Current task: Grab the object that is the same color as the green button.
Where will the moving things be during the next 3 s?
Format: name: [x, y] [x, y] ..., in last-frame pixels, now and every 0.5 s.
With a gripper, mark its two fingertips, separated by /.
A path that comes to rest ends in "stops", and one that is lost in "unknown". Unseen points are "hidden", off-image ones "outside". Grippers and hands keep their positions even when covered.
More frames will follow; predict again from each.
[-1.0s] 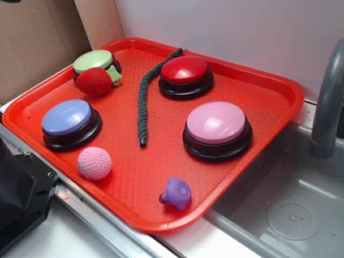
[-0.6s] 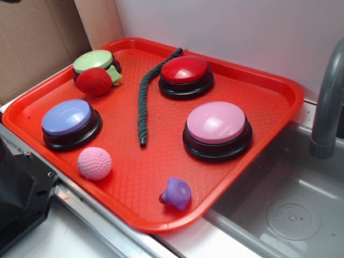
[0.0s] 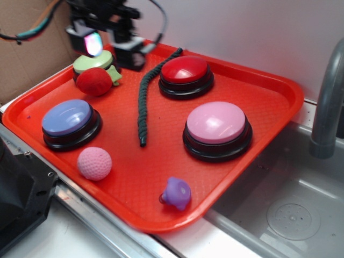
dark green rope: [144, 88] [145, 89] [147, 90] [149, 92] [145, 102] [121, 53] [97, 15]
robot's right gripper: [97, 59]/[131, 69] [134, 94]/[172, 89] [135, 107]/[171, 105] [145, 109]/[169, 108] [147, 111]/[160, 111] [123, 57]/[133, 58] [96, 17]/[106, 20]

